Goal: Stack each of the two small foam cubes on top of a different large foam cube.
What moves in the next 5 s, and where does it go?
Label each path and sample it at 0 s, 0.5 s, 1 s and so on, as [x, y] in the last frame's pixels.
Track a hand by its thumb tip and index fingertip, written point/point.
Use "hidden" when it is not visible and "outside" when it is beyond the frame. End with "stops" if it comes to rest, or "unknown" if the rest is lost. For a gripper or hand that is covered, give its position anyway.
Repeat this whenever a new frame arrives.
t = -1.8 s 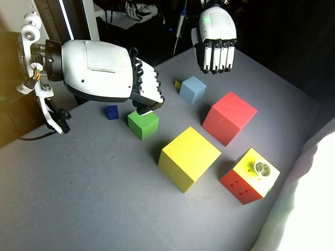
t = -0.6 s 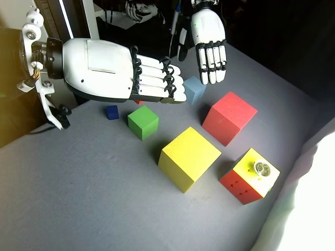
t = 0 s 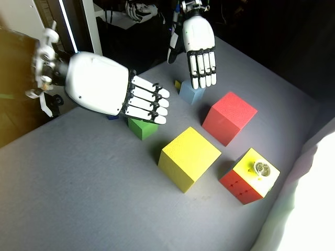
small green foam cube: [143, 123] [143, 123] [143, 123] [143, 123] hidden hidden hidden hidden [154, 111] [170, 104] [188, 115]
small light blue foam cube: [193, 90] [193, 90] [193, 90] [193, 90] [193, 90] [193, 90] [192, 89] [193, 84] [198, 78] [208, 72] [219, 74]
left robot hand: [131, 92]/[169, 94] [132, 101]/[167, 107] [137, 108]/[171, 114] [141, 111]/[177, 116] [140, 114]/[175, 121] [138, 115]/[168, 123] [137, 116]/[161, 123] [138, 111]/[160, 117] [145, 102]/[168, 107] [159, 95]/[186, 99] [176, 105]/[206, 110]
right robot hand: [170, 63]/[195, 88] [173, 70]/[199, 96] [176, 75]/[202, 101] [177, 80]/[202, 104] [178, 84]/[202, 105] [180, 84]/[201, 105] [182, 82]/[198, 102] [186, 76]/[198, 96] [192, 69]/[204, 91] [199, 62]/[215, 85] [209, 64]/[226, 88]

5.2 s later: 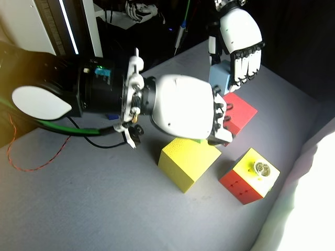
small light blue foam cube: [224, 77] [226, 94] [233, 96] [239, 94] [244, 96] [243, 101] [243, 103] [243, 104] [243, 104] [242, 103] [240, 102]
large red foam cube: [229, 118] [229, 118] [236, 121] [236, 121] [236, 121] [235, 121] [235, 121] [234, 121] [234, 121] [232, 120] [230, 119]
left robot hand: [183, 114]/[216, 119] [191, 131]/[226, 134] [188, 137]/[220, 140] [188, 137]/[221, 141] [189, 138]/[222, 142] [189, 143]/[221, 147] [189, 144]/[222, 148] [189, 145]/[224, 148] [188, 144]/[227, 148] [187, 142]/[237, 147] [187, 139]/[248, 147]
right robot hand: [214, 66]/[231, 91] [217, 84]/[235, 108] [224, 85]/[242, 110] [229, 83]/[249, 108] [234, 85]/[255, 111] [234, 90]/[252, 116] [233, 92]/[252, 118] [233, 93]/[252, 119] [231, 100]/[257, 124] [225, 104]/[263, 127] [218, 104]/[264, 127]

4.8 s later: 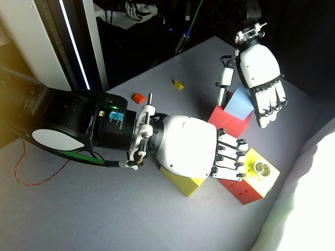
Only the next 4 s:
left robot hand: [186, 140]/[246, 147] [188, 138]/[251, 146] [190, 135]/[256, 145] [194, 128]/[259, 140] [178, 115]/[239, 125] [133, 123]/[184, 131] [130, 120]/[175, 125] [126, 117]/[166, 119] [123, 115]/[159, 115]
right robot hand: [220, 106]/[263, 128] [215, 103]/[264, 127] [211, 100]/[265, 126] [212, 95]/[273, 122] [213, 85]/[273, 109] [214, 75]/[270, 96] [201, 66]/[246, 90] [189, 58]/[223, 84] [178, 51]/[205, 78]

